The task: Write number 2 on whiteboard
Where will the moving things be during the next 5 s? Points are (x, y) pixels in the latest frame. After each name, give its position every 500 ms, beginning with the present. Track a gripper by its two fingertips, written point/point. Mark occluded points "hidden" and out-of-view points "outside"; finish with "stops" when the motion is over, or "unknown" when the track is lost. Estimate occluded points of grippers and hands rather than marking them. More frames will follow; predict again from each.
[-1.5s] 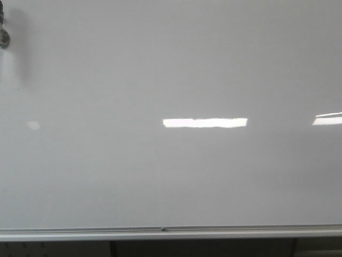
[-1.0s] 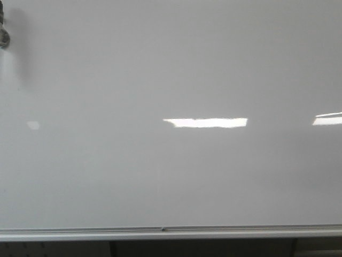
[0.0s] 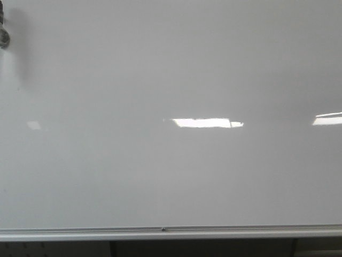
black and white marker with taped magnet: (2, 33) (2, 33) (2, 33) (2, 33) (2, 33) (2, 33) (2, 33) (1, 29) (0, 11) (7, 10) (74, 31)
left gripper: outside outside outside outside outside outside (12, 23)/(12, 54) (14, 30)/(8, 56) (5, 23)/(1, 34) outside (56, 75)/(67, 63)

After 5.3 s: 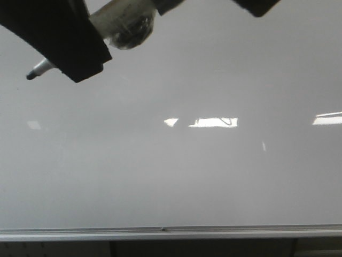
black and white marker with taped magnet: (103, 26) (108, 22) (110, 22) (227, 9) (299, 7) (300, 22) (296, 36) (301, 52) (302, 72) (310, 57) (315, 18)
right gripper: (255, 13)/(239, 3) (173, 21)/(159, 14) (173, 16)/(160, 9) outside outside outside (288, 45)/(286, 44) (287, 61)/(292, 59) (289, 82)/(296, 80) (305, 70)/(312, 71) outside

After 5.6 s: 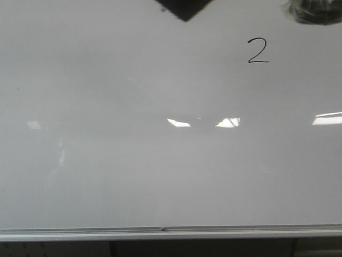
black and white marker with taped magnet: (307, 3) (307, 3) (287, 5) (185, 15) (83, 26) (0, 35) (1, 39) (3, 40) (6, 36) stops
left gripper: (192, 14)/(166, 9) (233, 22)/(209, 22) (266, 28)/(245, 33) outside outside outside outside (15, 58)/(7, 63) (21, 58)/(13, 63) outside outside

